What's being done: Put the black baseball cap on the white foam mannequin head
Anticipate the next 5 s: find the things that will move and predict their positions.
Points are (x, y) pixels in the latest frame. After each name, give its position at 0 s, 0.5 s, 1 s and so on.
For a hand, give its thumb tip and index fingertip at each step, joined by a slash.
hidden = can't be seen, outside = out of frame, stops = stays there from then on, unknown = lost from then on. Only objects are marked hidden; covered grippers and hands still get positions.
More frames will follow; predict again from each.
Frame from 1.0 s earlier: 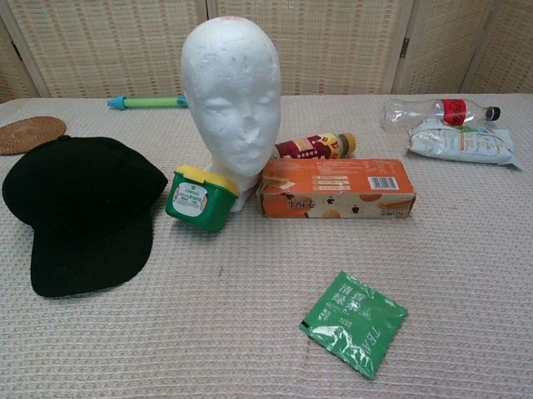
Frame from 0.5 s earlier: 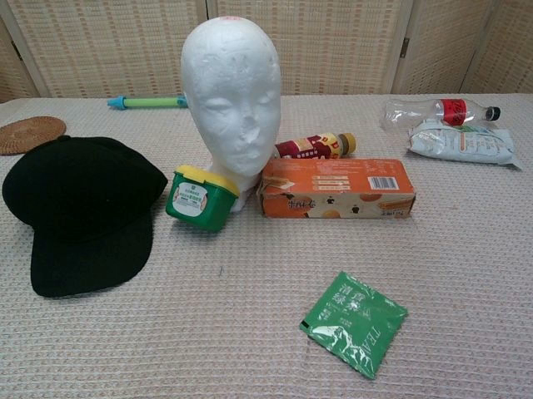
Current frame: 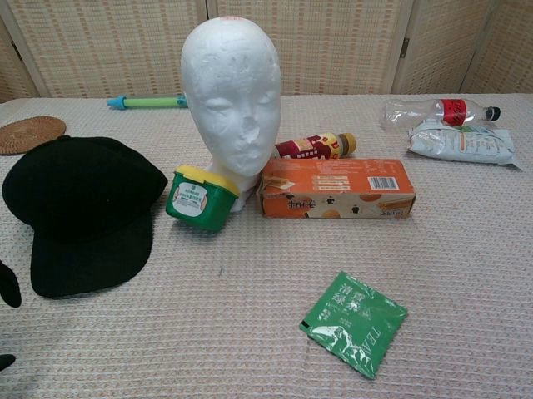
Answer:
black baseball cap: (85, 209) (85, 209) (85, 209) (84, 207) (82, 198) (84, 188) (90, 160) (77, 140) (67, 40) (112, 0) (202, 2)
five-fingered robot hand: (13, 358)/(17, 304) (68, 341)/(72, 301) (88, 314)/(100, 280) (86, 289)/(97, 268) (73, 276)/(83, 253) (65, 264)/(76, 239) (38, 206)/(47, 185) outside outside outside outside

